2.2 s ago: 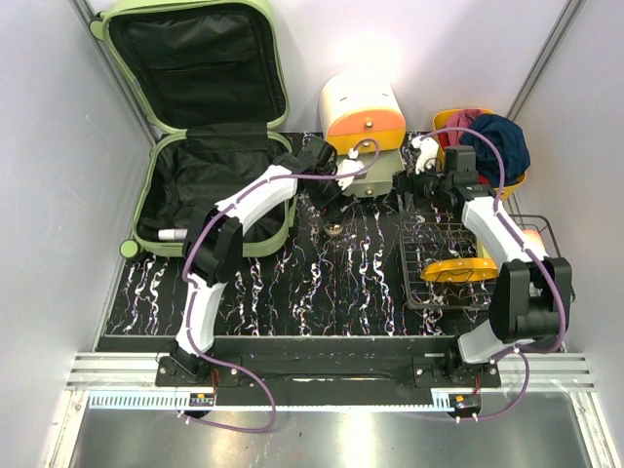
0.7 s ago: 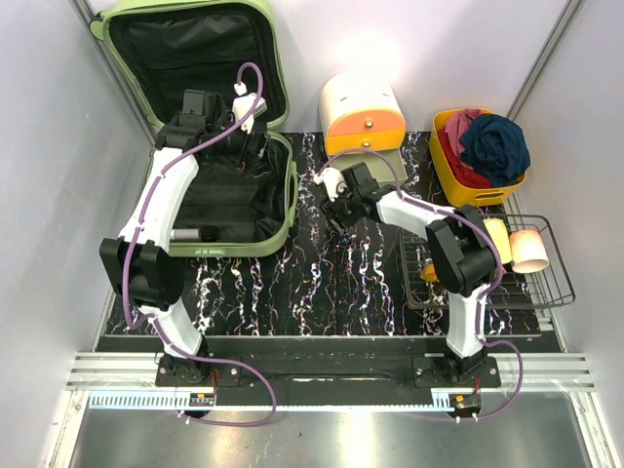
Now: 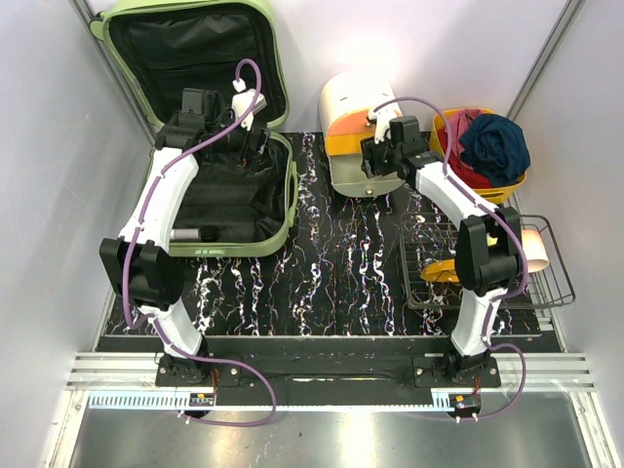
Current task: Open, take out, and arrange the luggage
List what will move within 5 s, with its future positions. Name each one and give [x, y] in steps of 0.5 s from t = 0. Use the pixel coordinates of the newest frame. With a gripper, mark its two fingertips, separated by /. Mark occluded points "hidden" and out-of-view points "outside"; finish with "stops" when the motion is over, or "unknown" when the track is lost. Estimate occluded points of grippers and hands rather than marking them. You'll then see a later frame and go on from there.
pale pink cosmetic tube: [179, 234] [179, 234] [179, 234] [179, 234] [179, 234] [179, 234] [179, 234] [180, 234] [181, 234] [181, 234] [188, 216]
small black round jar: [209, 234] [209, 234] [209, 234] [209, 234] [209, 234] [209, 234] [209, 234] [213, 234] [219, 235] [225, 235] [226, 235]
grey-green drawer: [367, 175] [367, 175] [367, 175] [367, 175] [367, 175] [365, 171] [362, 164] stops
robot's left gripper: [249, 146]/[272, 163] [242, 146]/[266, 162] [238, 148]/[262, 162] [216, 145]/[242, 153] [199, 166]/[224, 167] [190, 213]/[211, 223] [190, 235]/[207, 246] [205, 238]/[212, 241] [191, 185]/[207, 193] [175, 222]/[185, 238] [185, 234]/[189, 241]
robot's right gripper: [365, 167]/[381, 161] [359, 173]/[375, 168] [354, 168]/[377, 161] [364, 177]/[381, 171] [368, 204]/[375, 202] [362, 183]/[369, 181] [357, 160]/[370, 157] [357, 158]/[369, 155] [357, 162]/[371, 158] [354, 166]/[373, 161] [359, 164]/[379, 159]

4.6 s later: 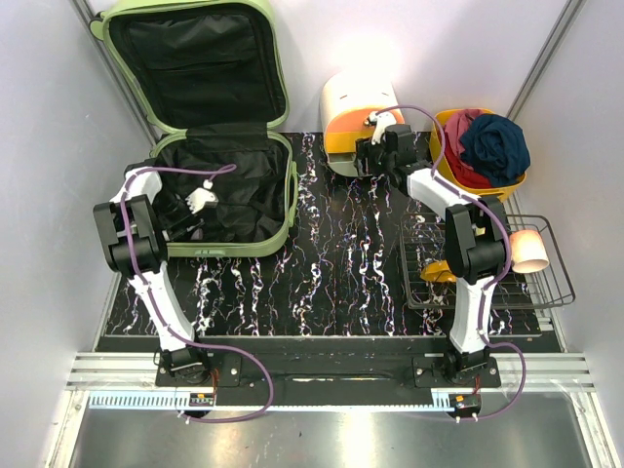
pale pink cosmetic tube: [181, 234] [191, 210] [201, 189] [212, 185] [214, 181] [220, 179] [241, 161] [259, 159] [277, 174] [291, 186] [296, 187]
yellow drawer: [365, 140] [365, 140] [365, 140] [365, 140] [365, 140] [365, 144] [367, 152] stops
robot's left gripper: [180, 231]/[187, 246] [187, 226]/[191, 233] [207, 185]/[213, 190] [215, 183]/[222, 186] [216, 178]/[223, 181] [219, 176]/[226, 179] [242, 156]/[249, 161] [265, 154]/[270, 159] [284, 176]/[289, 181] [295, 185]/[300, 189] [301, 186]/[306, 189]
robot's right gripper: [356, 164]/[375, 159] [359, 163]/[378, 159] [360, 155]/[381, 155] [366, 143]/[386, 145] [360, 143]/[378, 145] [366, 146]/[367, 147] [370, 162]/[370, 162] [360, 173]/[385, 171] [328, 177]/[338, 151] [306, 190]/[305, 168] [309, 195]/[306, 179]

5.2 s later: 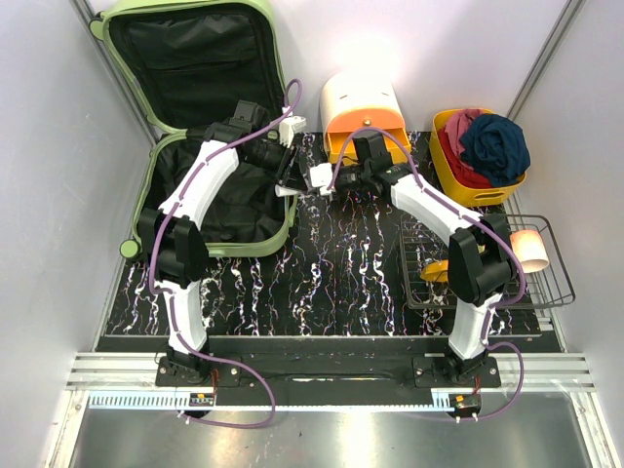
pale pink cosmetic tube: [297, 187] [328, 166] [359, 140] [353, 148] [350, 136] [350, 136] hidden hidden hidden hidden hidden
robot's left gripper: [302, 186]/[308, 189] [286, 173]/[303, 183] [280, 170]/[298, 179] [276, 168]/[294, 177] [271, 166]/[290, 175] [247, 157]/[268, 160] [228, 149]/[252, 153] [210, 147]/[238, 148] [207, 150]/[235, 151] stops
robot's right gripper: [309, 190]/[307, 181] [340, 168]/[340, 158] [370, 144]/[370, 134] [369, 142]/[370, 124] [366, 154]/[369, 143] [367, 160]/[371, 154] [363, 141]/[372, 135] [368, 116]/[381, 121] [366, 127]/[375, 134] [363, 123]/[371, 131] [364, 124]/[366, 127]

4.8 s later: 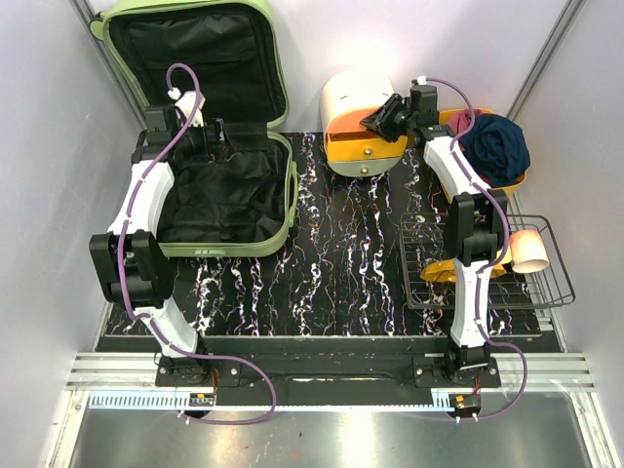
small black round jar: [226, 235] [226, 235] [226, 235] [226, 235] [226, 235] [234, 223] [249, 203] [263, 183] [288, 190] [322, 220] [340, 236]
robot's left gripper: [206, 150]/[234, 151] [206, 150]/[234, 151] [207, 158]/[234, 160] [221, 193]/[240, 208] [228, 227]/[240, 241] [223, 228]/[231, 237] [228, 184]/[238, 193] [257, 169]/[266, 176] [289, 181]/[297, 189] [339, 213]/[344, 225] [337, 226]/[344, 244]
robot's right gripper: [363, 122]/[369, 128] [363, 127]/[366, 131] [367, 141]/[370, 145] [364, 140]/[380, 154] [371, 153]/[393, 157] [376, 156]/[400, 152] [378, 158]/[405, 151] [378, 164]/[404, 153] [366, 165]/[387, 155] [390, 160]/[418, 153] [394, 170]/[424, 162]

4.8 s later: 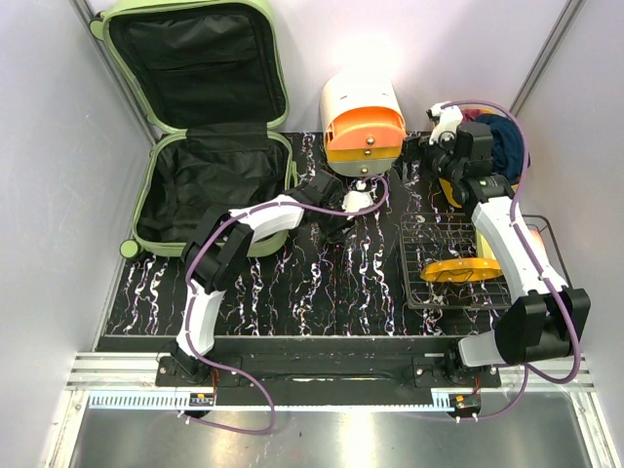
small black round jar: [340, 236] [340, 236] [340, 236] [340, 236] [340, 235] [340, 209] [362, 118] [371, 112] [371, 120] stops
robot's left gripper: [339, 226]/[345, 239] [333, 202]/[345, 226] [260, 155]/[282, 173] [258, 171]/[279, 188] [257, 170]/[278, 187] [259, 169]/[279, 186] [262, 169]/[281, 185] [259, 167]/[280, 182] stops
robot's right gripper: [395, 164]/[425, 156] [384, 181]/[409, 169] [342, 226]/[356, 207] [332, 239]/[343, 218] [333, 237]/[340, 224] [334, 219]/[341, 208] [356, 98]/[370, 88] [363, 111]/[376, 105] [365, 115]/[378, 109] [364, 120]/[378, 114] [360, 114]/[377, 107]

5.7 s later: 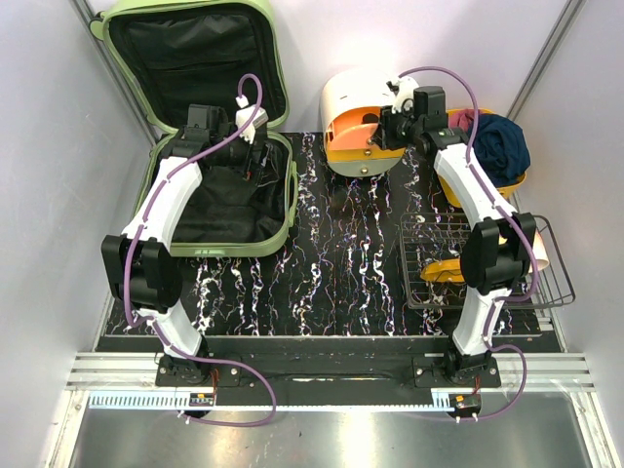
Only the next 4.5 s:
orange drawer: [367, 132] [366, 127] [365, 122] [365, 121] [365, 121] [365, 121] [364, 120] stops
robot's left gripper: [257, 162]/[278, 177] [253, 160]/[274, 176] [252, 160]/[273, 175] [252, 157]/[273, 173] [252, 161]/[273, 176] [252, 163]/[273, 178] [250, 163]/[272, 177] [240, 162]/[263, 174] [239, 159]/[262, 170] [242, 153]/[264, 164]
robot's right gripper: [372, 139]/[379, 137] [366, 122]/[373, 120] [367, 147]/[375, 145] [365, 150]/[372, 149] [361, 150]/[372, 147] [355, 168]/[367, 162] [346, 173]/[357, 166] [341, 166]/[354, 158] [335, 164]/[352, 152] [332, 132]/[353, 113]

